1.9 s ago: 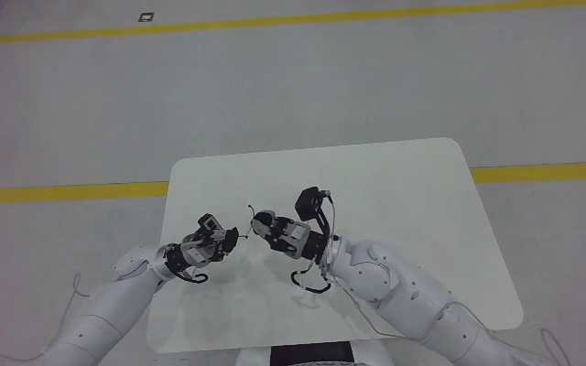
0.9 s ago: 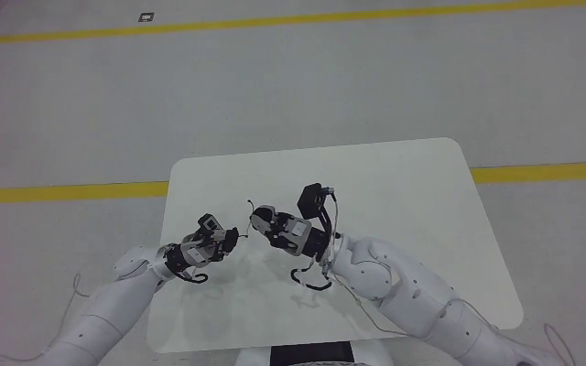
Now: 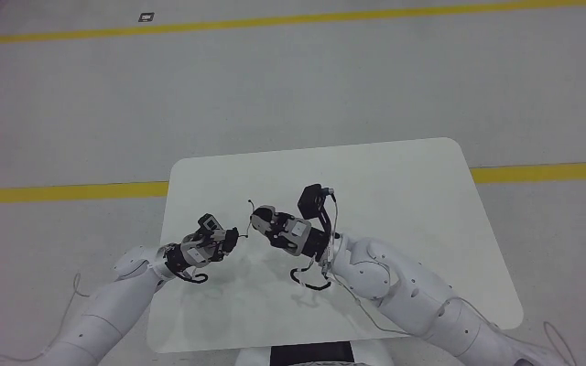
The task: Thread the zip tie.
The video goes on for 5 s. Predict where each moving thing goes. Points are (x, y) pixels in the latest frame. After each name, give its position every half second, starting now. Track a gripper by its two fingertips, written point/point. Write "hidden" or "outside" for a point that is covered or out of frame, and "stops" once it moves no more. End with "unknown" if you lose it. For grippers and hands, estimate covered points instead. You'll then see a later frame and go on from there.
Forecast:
robot's right gripper: (251, 217)/(251, 217) (251, 217)/(252, 217) (251, 217)/(251, 216) (251, 217)/(251, 217) (253, 220)/(253, 219) (253, 224)/(253, 223) (257, 225)/(258, 225) (254, 228)/(254, 227) (249, 228)/(249, 228) (247, 230)/(248, 229) (248, 233)/(262, 213)

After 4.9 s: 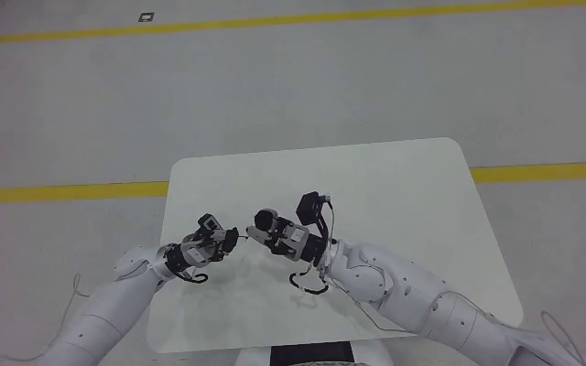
black zip tie: (253, 228) (254, 219) (256, 210) (258, 204) stops
black zip tie: (230, 237) (232, 230) (234, 224) (236, 219) stops
robot's left gripper: (239, 235)/(239, 234) (239, 235)/(239, 234) (241, 226)/(241, 226) (245, 216)/(244, 215) stops
robot's right gripper: (248, 229)/(255, 218) (258, 243)/(283, 207) (257, 245)/(288, 203) (253, 247)/(290, 199) (250, 250)/(287, 200) (247, 241)/(270, 208) (249, 231)/(258, 218) (248, 229)/(256, 217) (252, 222)/(255, 219) stops

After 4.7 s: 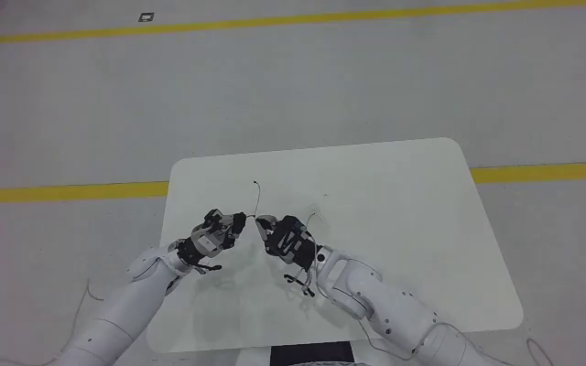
black zip tie: (257, 200) (256, 200) (255, 200) (255, 203) (255, 204) (254, 203) (254, 203) (254, 208) (254, 212) (256, 215) (259, 219)

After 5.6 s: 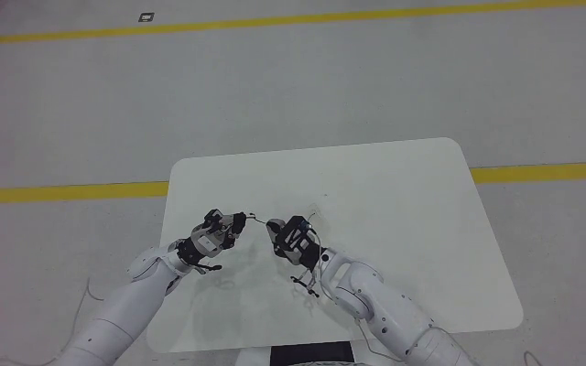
black zip tie: (262, 222) (264, 224) (265, 225) (266, 226) (267, 226) (268, 226) (268, 226) (261, 226) (241, 226) (238, 226) (228, 225)
black zip tie: (237, 218) (237, 218) (237, 218) (237, 218) (238, 217) (238, 216) (238, 216) (237, 215) (234, 213) (231, 214) (221, 213)
robot's left gripper: (247, 216)/(246, 216) (247, 216)/(246, 216) (247, 216)/(246, 216) (247, 216)/(246, 216) (247, 216)/(246, 216) (247, 216)/(246, 216) (247, 214)/(247, 214) (246, 214)/(246, 213) (241, 212)/(240, 211) (241, 213)/(240, 212) (226, 213)/(226, 212)
robot's right gripper: (266, 225)/(266, 225) (267, 227)/(267, 226) (268, 228)/(268, 228) (268, 229)/(268, 229) (268, 230)/(269, 230) (269, 229)/(269, 229) (270, 230)/(270, 229) (269, 230)/(269, 230) (265, 238)/(286, 217) (260, 249)/(297, 211) (268, 247)/(302, 210)

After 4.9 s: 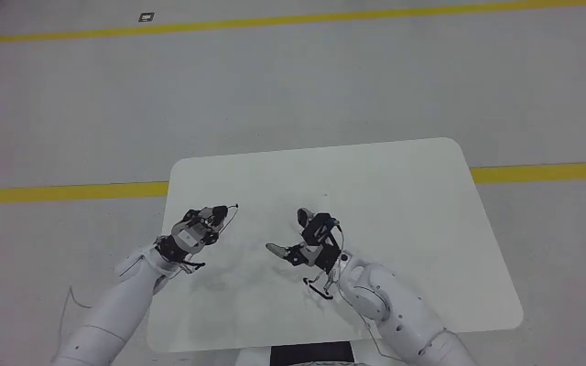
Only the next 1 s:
black zip tie: (228, 222) (230, 234) (230, 244)
black zip tie: (221, 211) (223, 221) (224, 230)
robot's left gripper: (227, 209)/(227, 208) (231, 221)/(230, 221) (231, 231)/(231, 230)

